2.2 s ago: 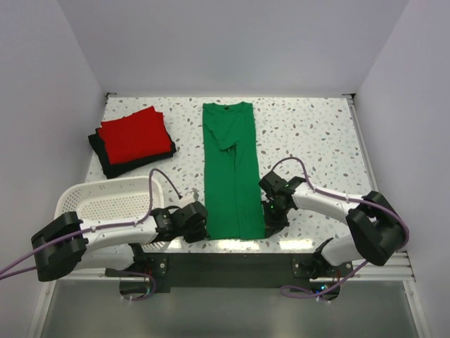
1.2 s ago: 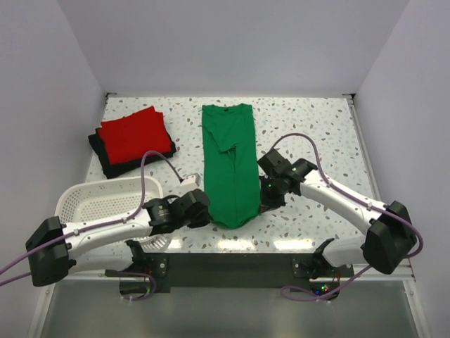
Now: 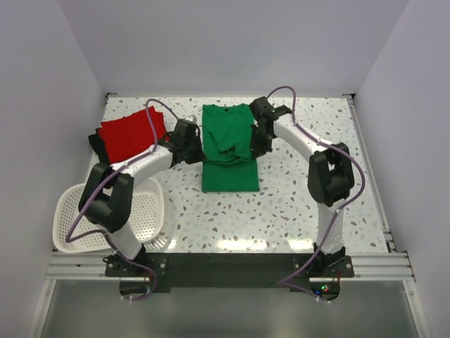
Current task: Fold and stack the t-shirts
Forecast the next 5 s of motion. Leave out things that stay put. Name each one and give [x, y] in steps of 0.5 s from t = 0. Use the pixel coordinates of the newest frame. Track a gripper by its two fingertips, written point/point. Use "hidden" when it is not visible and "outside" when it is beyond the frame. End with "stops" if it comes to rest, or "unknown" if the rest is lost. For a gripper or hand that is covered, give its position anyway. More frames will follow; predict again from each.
robot's left gripper: [205, 158]/[205, 158] [205, 149]/[206, 149] [194, 155]/[208, 150] [195, 180]/[209, 176] [193, 185]/[207, 180] [192, 188]/[205, 183] [193, 188]/[205, 184] [198, 188]/[205, 186] [204, 186]/[205, 186] [204, 188]/[204, 188] [201, 187]/[201, 187]
robot's right gripper: [254, 157]/[254, 157] [254, 148]/[255, 148] [249, 145]/[260, 147] [258, 178]/[265, 180] [256, 179]/[262, 181] [255, 184]/[259, 185] [256, 186]/[257, 187] [255, 187]/[256, 187] [255, 187]/[256, 187] [256, 187]/[256, 187] [258, 191]/[258, 191]

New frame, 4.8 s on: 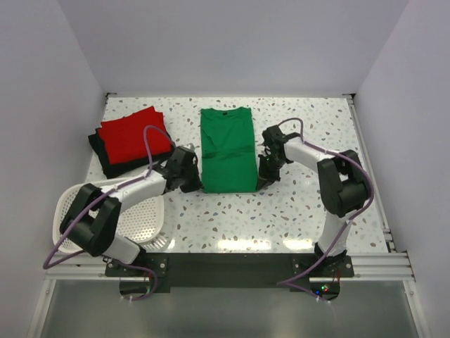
green t-shirt: [229, 151] [229, 162] [229, 174] [233, 173] [235, 170] [235, 169] [234, 167] stops
robot's left gripper: [203, 188]/[203, 188] [198, 192]/[198, 192] [193, 200]/[193, 200] [202, 181]/[202, 181] [203, 173]/[203, 173] [202, 162]/[202, 162] [201, 152]/[201, 152] [201, 152]/[201, 152] [183, 148]/[200, 141] [194, 168]/[208, 162] [199, 171]/[212, 165]
robot's right gripper: [257, 189]/[257, 189] [257, 198]/[257, 198] [265, 201]/[266, 201] [269, 176]/[269, 176] [269, 163]/[269, 163] [262, 146]/[262, 146] [259, 138]/[259, 138] [257, 138]/[257, 138] [252, 133]/[264, 136] [239, 159]/[250, 159] [238, 173]/[249, 173]

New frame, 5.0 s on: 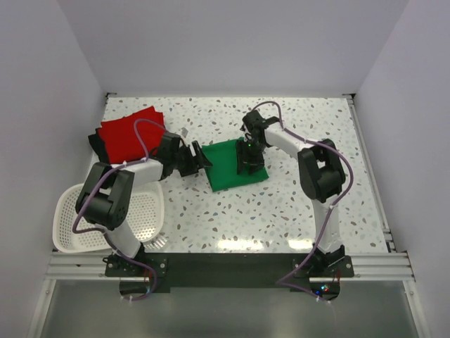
green t-shirt: [234, 163] [235, 163] [235, 163] [233, 163] [213, 162] [197, 153] [179, 140] [167, 127] [156, 121] [147, 125] [141, 128]
robot's left gripper: [199, 171]/[212, 165] [202, 169]/[215, 163] [219, 166]/[226, 163] [213, 165]/[215, 164] [193, 157]/[195, 158] [186, 141]/[188, 142] [170, 124]/[172, 124] [162, 110]/[164, 111] [146, 104]/[148, 104] [132, 117]/[135, 118] [104, 125]/[124, 126]
robot's right gripper: [238, 173]/[249, 173] [238, 173]/[249, 173] [238, 173]/[248, 173] [235, 172]/[247, 173] [241, 176]/[252, 177] [242, 178]/[254, 179] [244, 182]/[256, 183] [246, 186]/[257, 186] stops

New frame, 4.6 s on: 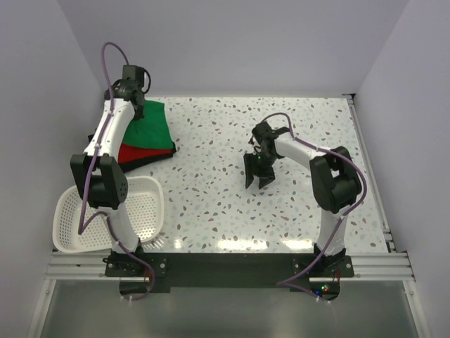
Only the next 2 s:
green t-shirt: [146, 126] [140, 129] [136, 131] stops
robot's left gripper: [128, 118]/[130, 118] [87, 130]/[112, 129] [100, 128]/[128, 121] [172, 159]/[199, 156] [185, 169]/[213, 168]
robot's right gripper: [247, 187]/[259, 187] [247, 188]/[259, 188] [252, 181]/[264, 181] [259, 184]/[272, 184] [262, 183]/[275, 184]

